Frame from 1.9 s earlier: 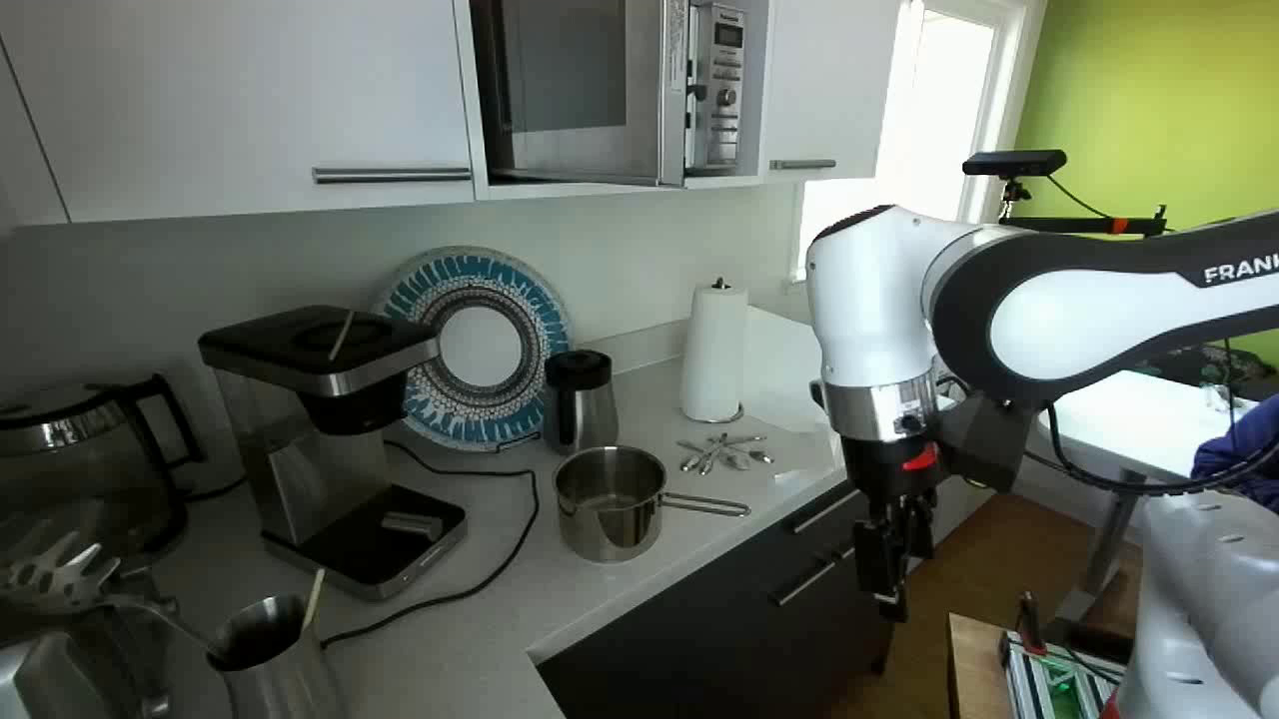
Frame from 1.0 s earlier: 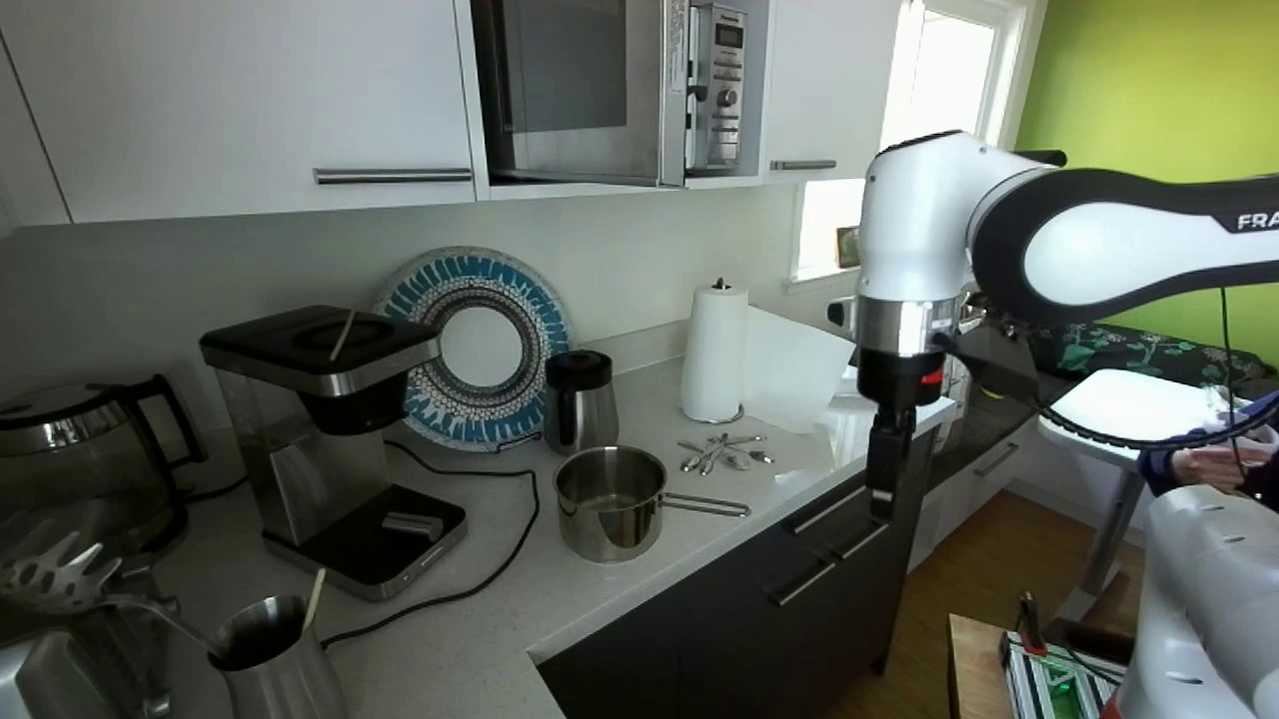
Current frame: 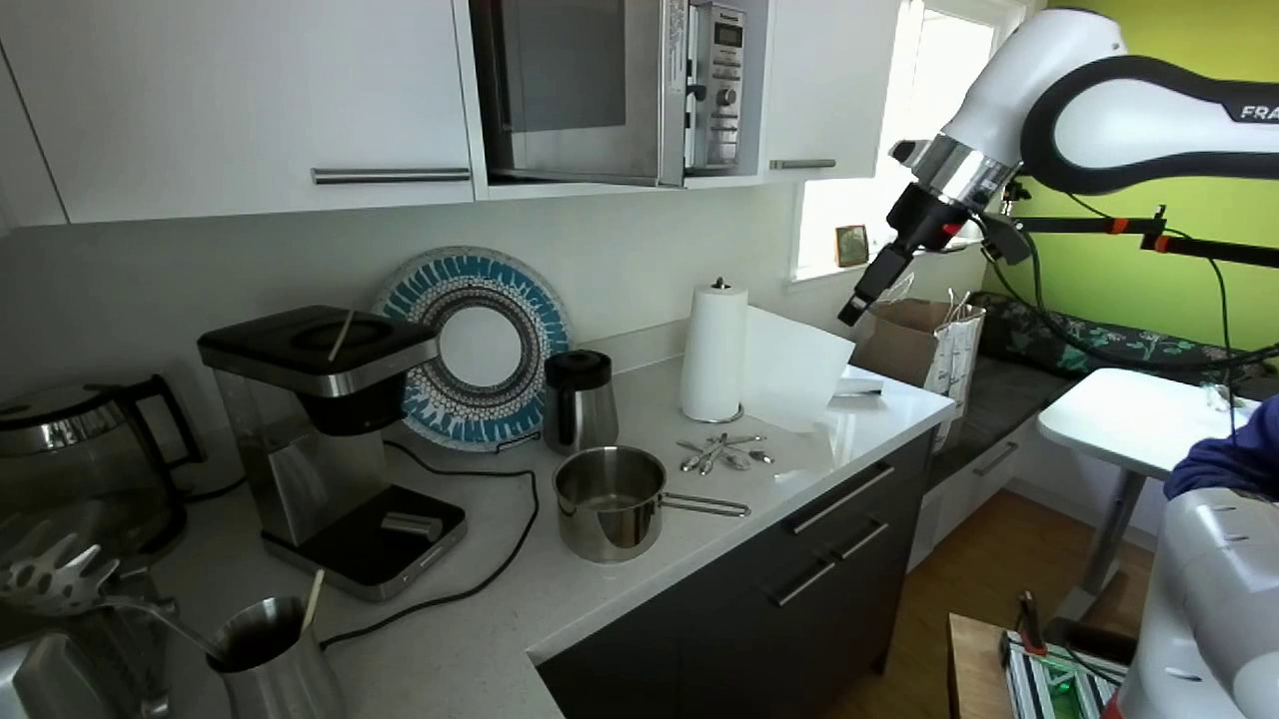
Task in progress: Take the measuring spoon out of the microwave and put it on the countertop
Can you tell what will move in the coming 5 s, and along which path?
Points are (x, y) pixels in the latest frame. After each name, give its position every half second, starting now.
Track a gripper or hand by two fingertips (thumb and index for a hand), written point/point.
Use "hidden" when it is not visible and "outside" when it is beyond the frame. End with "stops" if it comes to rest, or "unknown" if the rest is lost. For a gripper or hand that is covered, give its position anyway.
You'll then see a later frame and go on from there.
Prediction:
gripper: (857, 309)/(842, 326) (819, 234)/(798, 245) (796, 212)/(771, 219) (742, 162)/(711, 163) (735, 158)/(704, 159) (700, 158)/(667, 155) (686, 157)/(652, 155) (672, 158)/(638, 159) (664, 156)/(631, 163) (654, 166)/(625, 171) (645, 165)/(635, 166)

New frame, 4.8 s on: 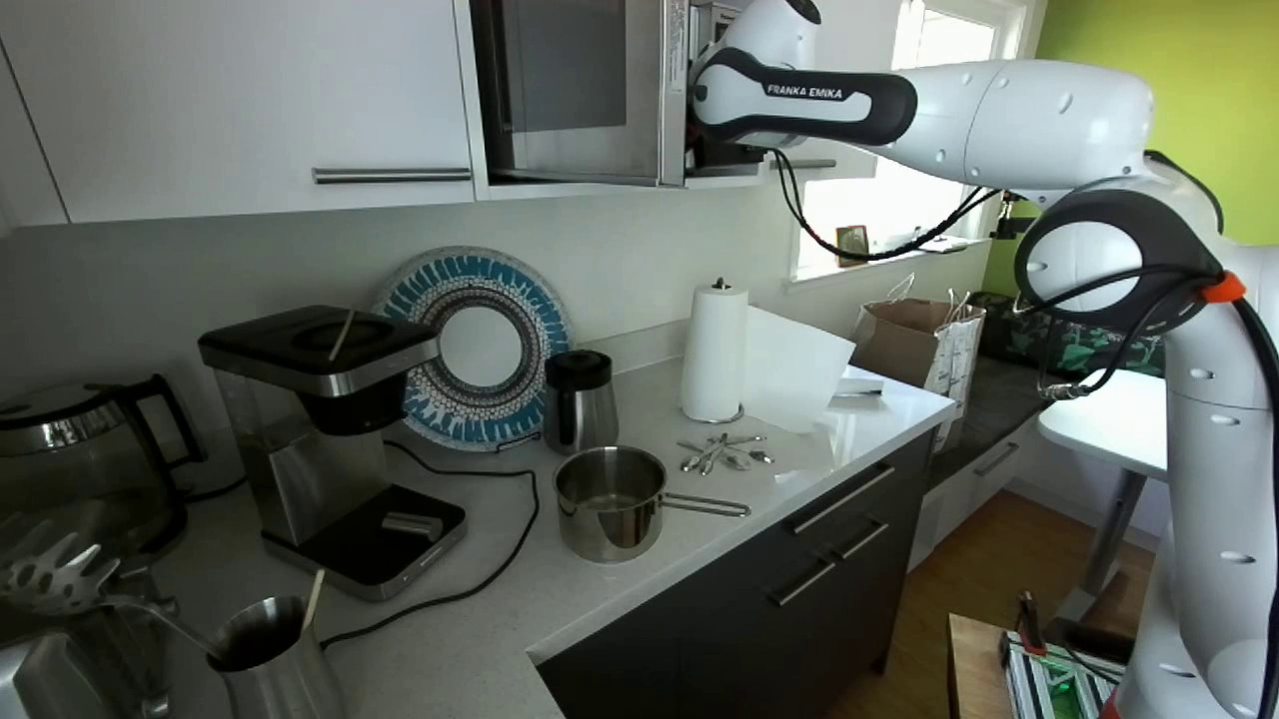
metal measuring spoon: hidden hidden (699, 112) (748, 172) (774, 226) (760, 280) (742, 393) (730, 414) (690, 409) (666, 416) (657, 422)
human hand: outside outside outside (1257, 437)/(1265, 457) outside (1153, 547)/(1147, 567) (1102, 566)/(1091, 588) (1158, 508)/(1149, 526) outside outside outside
gripper: (647, 166)/(629, 168) (643, 160)/(633, 161) (682, 128)/(673, 128) (786, 215)/(778, 215) (802, 236)/(794, 237) (784, 305)/(776, 306) (765, 422)/(758, 423) (752, 440)/(745, 441) (712, 429)/(705, 430) (685, 433)/(679, 435) (679, 431)/(672, 434)

